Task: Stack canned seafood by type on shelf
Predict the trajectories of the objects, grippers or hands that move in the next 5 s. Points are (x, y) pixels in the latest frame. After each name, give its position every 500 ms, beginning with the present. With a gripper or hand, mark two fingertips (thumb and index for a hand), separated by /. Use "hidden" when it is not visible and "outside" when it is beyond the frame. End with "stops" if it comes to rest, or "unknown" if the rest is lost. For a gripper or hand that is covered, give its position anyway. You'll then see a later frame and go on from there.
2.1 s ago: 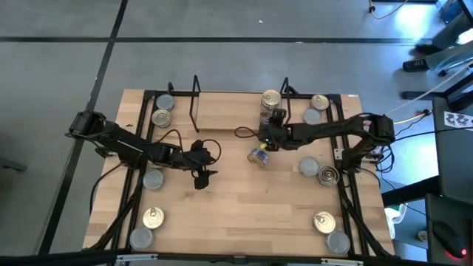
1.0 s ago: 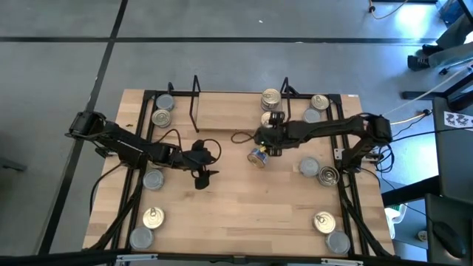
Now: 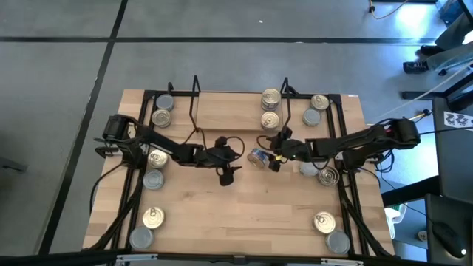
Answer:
blue-labelled can with gold lid: (258, 157) (258, 157) (258, 157) (256, 154) (250, 154) (249, 154) (246, 169) stops
robot's left gripper: (240, 155)/(242, 166) (241, 153)/(243, 164) (248, 151)/(250, 162) (258, 143)/(260, 155) (251, 146)/(253, 157) (247, 148)/(248, 158) (245, 165)/(244, 176) (243, 161)/(242, 172) stops
robot's right gripper: (261, 150)/(266, 139) (263, 150)/(268, 139) (267, 153)/(270, 142) (262, 160)/(264, 149) (261, 159)/(264, 148) (261, 160)/(264, 148) (261, 160)/(263, 148) (256, 165)/(258, 150) (256, 166)/(257, 150) (256, 183)/(251, 166) (253, 185)/(248, 170)

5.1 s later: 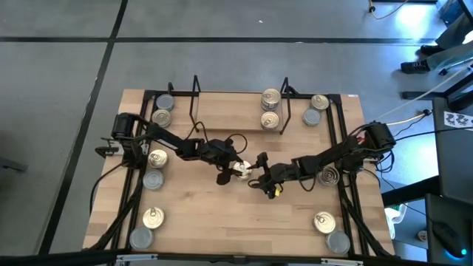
blue-labelled can with gold lid: (242, 170) (245, 168) (245, 166) (246, 163) (253, 154) (265, 125) (268, 119) (271, 115) stops
robot's left gripper: (242, 162)/(242, 173) (242, 159)/(242, 169) (242, 159)/(243, 169) (243, 157)/(243, 167) (233, 150)/(234, 161) (224, 156)/(227, 166) stops
robot's right gripper: (251, 185)/(247, 170) (252, 179)/(247, 165) (248, 173)/(244, 160) (248, 169)/(246, 162) (255, 160)/(254, 152) (267, 125)/(269, 117) (270, 124)/(272, 116) (270, 124)/(272, 114) (268, 130)/(271, 113) (270, 124)/(274, 108) (271, 138)/(275, 120)

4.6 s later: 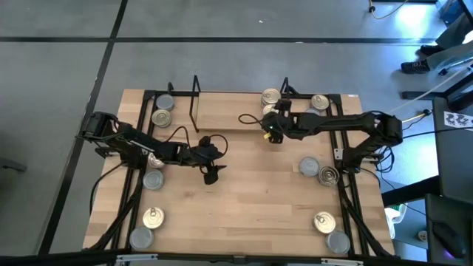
can with plain grey lid: (309, 167) (309, 167) (309, 167) (309, 167) hidden (264, 166) (262, 167) (262, 167) (254, 164) (246, 166) (246, 166)
robot's left gripper: (224, 155)/(227, 166) (224, 154)/(226, 165) (231, 154)/(232, 165) (228, 158)/(229, 169) (228, 156)/(229, 167) (237, 153)/(238, 164) (257, 157)/(257, 169) (261, 163)/(260, 174) (250, 162)/(249, 173) (250, 159)/(249, 171) (249, 165)/(248, 176)
robot's right gripper: (270, 125)/(274, 108) (276, 146)/(280, 128) (305, 167)/(312, 151) (302, 171)/(307, 155) (273, 172)/(277, 156) (253, 168)/(256, 151) (274, 164)/(277, 147) (276, 165)/(279, 147) (275, 165)/(278, 148) (271, 167)/(274, 149) (267, 172)/(268, 154)

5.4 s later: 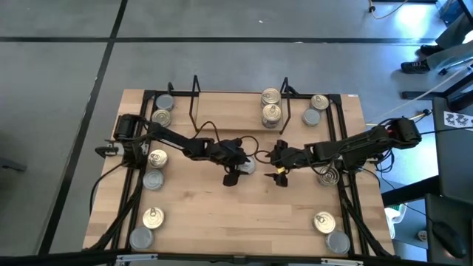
can with plain grey lid: (246, 166) (246, 166) (246, 166) (246, 164) (246, 162) (245, 157) stops
robot's left gripper: (250, 162)/(249, 173) (248, 163)/(247, 174) (247, 163)/(245, 174) (247, 162)/(246, 173) (246, 157)/(246, 168) (245, 151)/(244, 162) (245, 154)/(243, 164) (244, 153)/(243, 163) (244, 150)/(243, 160) (244, 150)/(243, 160) (241, 147)/(240, 157)
robot's right gripper: (264, 175)/(265, 157) (264, 175)/(265, 158) (259, 185)/(257, 167) (258, 183)/(257, 166) (256, 179)/(254, 161) (255, 177)/(253, 159) (254, 178)/(252, 160) (251, 174)/(250, 157) stops

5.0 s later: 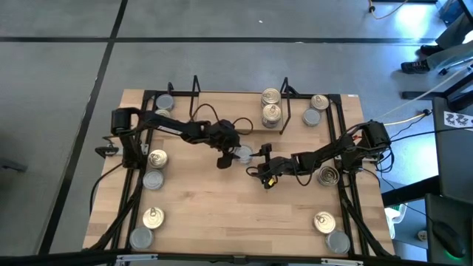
can with plain grey lid: (244, 154) (247, 154) (247, 154) (247, 154) (245, 154) (244, 154) (243, 153) (242, 151) (242, 152) (240, 150) (228, 136)
robot's left gripper: (241, 147)/(240, 157) (242, 149)/(241, 159) (241, 149)/(241, 159) (241, 150)/(240, 160) (239, 150)/(238, 160) (239, 150)/(238, 160) (239, 149)/(238, 159) (239, 147)/(238, 157) (235, 146)/(236, 155) (222, 144)/(223, 155) (211, 153)/(211, 165)
robot's right gripper: (251, 173)/(250, 156) (251, 172)/(249, 156) (250, 166)/(247, 151) (250, 166)/(248, 151) (250, 165)/(247, 151) (251, 161)/(246, 149) (248, 159)/(243, 149) (247, 157)/(245, 152) (247, 159)/(245, 154) (245, 158)/(244, 153) (230, 143)/(230, 137)

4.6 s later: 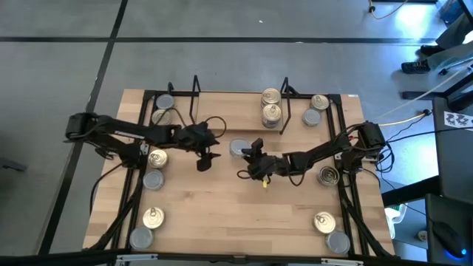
can with plain grey lid: (239, 149) (225, 132) (220, 115) (219, 105) (215, 104) (216, 105) (216, 106) (216, 106) hidden hidden hidden
human hand: outside outside outside (237, 264)/(237, 256) (238, 262)/(235, 252) (237, 262)/(235, 251) outside outside outside outside (180, 262)/(176, 250)
robot's left gripper: (219, 144)/(220, 155) (209, 154)/(208, 166) (201, 149)/(202, 161) (202, 148)/(203, 159) (202, 146)/(204, 157) (202, 145)/(204, 157) (202, 145)/(204, 156) (214, 124)/(218, 135) (222, 104)/(227, 114) (216, 99)/(221, 108) (212, 93)/(218, 102)
robot's right gripper: (242, 157)/(242, 151) (227, 138)/(227, 132) (221, 120)/(222, 114) (221, 111)/(222, 105) (217, 109)/(218, 103) (217, 110)/(218, 102) (220, 116)/(221, 104) (242, 138)/(242, 125) (256, 135)/(258, 122) stops

